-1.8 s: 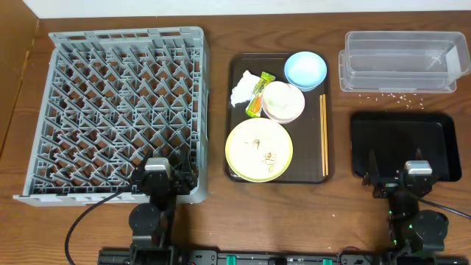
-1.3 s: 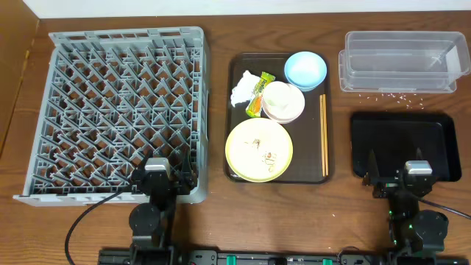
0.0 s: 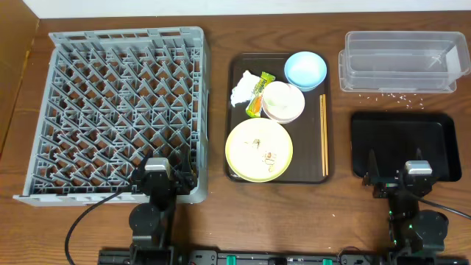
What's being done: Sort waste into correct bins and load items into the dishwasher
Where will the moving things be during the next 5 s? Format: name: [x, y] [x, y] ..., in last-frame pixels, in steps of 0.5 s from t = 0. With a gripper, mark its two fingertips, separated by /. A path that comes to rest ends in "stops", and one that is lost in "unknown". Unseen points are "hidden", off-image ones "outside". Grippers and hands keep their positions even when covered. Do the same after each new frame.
robot's left gripper: [153, 151]/[187, 150] [159, 138]/[194, 144] [153, 115]/[189, 118] [186, 96]/[215, 95] [184, 80]/[219, 81] [210, 59]/[238, 64] [240, 81]/[258, 85] [243, 88]/[259, 91] [246, 92]/[258, 95] [245, 95]/[256, 97] [250, 101]/[257, 102]

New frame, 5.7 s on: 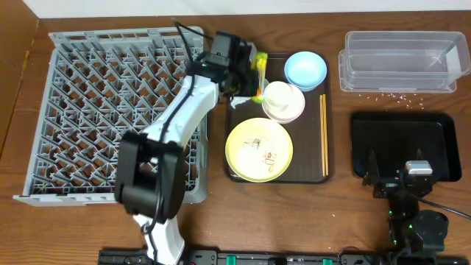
green and orange snack wrapper: [259, 77] [278, 15] [313, 23] [287, 37] [270, 52] [262, 68] [254, 83] [250, 91] stops
robot's left gripper: [255, 83]/[256, 83] [272, 8]/[273, 8] [312, 31]/[314, 31] [301, 56]/[302, 56] [240, 51]/[242, 51] [243, 82]/[246, 82] [235, 81]/[250, 81] [135, 54]/[163, 39] [118, 74]/[145, 54] stops
robot's right gripper: [373, 150]/[416, 150] [373, 150]/[416, 150] [373, 150]/[417, 150] [373, 150]/[417, 150] [373, 150]/[416, 150] [373, 150]/[416, 150] [373, 150]/[416, 150] [376, 149]/[420, 150] [421, 148]/outside [360, 24]/outside [252, 54]/[271, 22]

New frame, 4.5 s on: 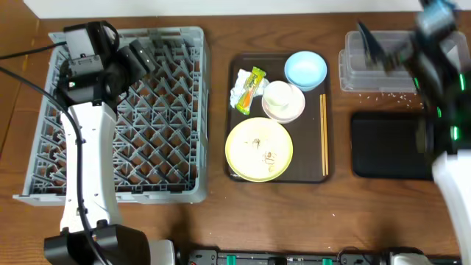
green and orange snack wrapper: [250, 91] [250, 91] [250, 91] [250, 91] [250, 91] [251, 91] hidden hidden [410, 55] [412, 73] [412, 73]
robot's right gripper: [353, 18]/outside [247, 61]/[265, 30] [205, 77]/[231, 56] [226, 88]/[244, 83] [236, 91]/[251, 89] [243, 95]/[249, 95] [255, 71]/[255, 71] [362, 10]/[362, 10] [404, 10]/[420, 38] [302, 6]/[327, 11] [221, 79]/[248, 66]

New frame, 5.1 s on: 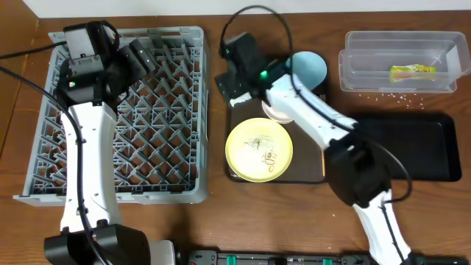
crumpled white napkin: [248, 86] hidden hidden hidden [395, 45] [401, 62] stops
robot's left gripper: [118, 74]/[146, 55] [118, 74]/[146, 55] [118, 74]/[146, 55] [118, 74]/[146, 55] [118, 74]/[146, 55] [118, 74]/[146, 55] [118, 74]/[146, 55] [118, 74]/[146, 55] [118, 74]/[146, 55] [150, 67]/[171, 45] [217, 65]/[248, 57]
robot's right gripper: [223, 86]/[247, 73] [235, 97]/[251, 88] [247, 86]/[247, 86] outside [414, 36]/[418, 39] [371, 23]/[404, 37] [279, 53]/[309, 45] [283, 55]/[321, 44] [418, 18]/[461, 34] [440, 20]/outside [440, 20]/outside

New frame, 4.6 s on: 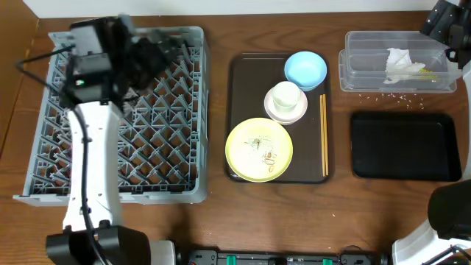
white cup: [286, 96] [286, 96] [286, 96] hidden hidden hidden hidden hidden hidden hidden [158, 61]
robot's left gripper: [165, 62]/[186, 41] [218, 67]/[251, 60] [254, 67]/[276, 65] [304, 91]/[324, 102] [290, 96]/[309, 107] [293, 100]/[302, 105] [293, 102]/[300, 106] [292, 106]/[298, 109] [297, 100]/[298, 100] [238, 49]/[239, 49] [157, 51]/[157, 51]

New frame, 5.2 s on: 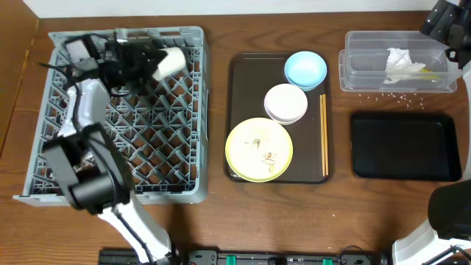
white cup: [169, 63] [167, 69] [150, 72] [147, 74] [128, 93] [130, 99] [130, 100] [129, 102] stops
robot's left gripper: [165, 54]/[165, 53] [164, 59]/[164, 58] [148, 63]/[148, 62] [144, 71]/[143, 65] [117, 93]/[116, 86] [94, 108]/[96, 102] [129, 75]/[130, 75] [137, 83]/[138, 82] [119, 98]/[120, 97] [103, 104]/[108, 99] [101, 137]/[122, 114]

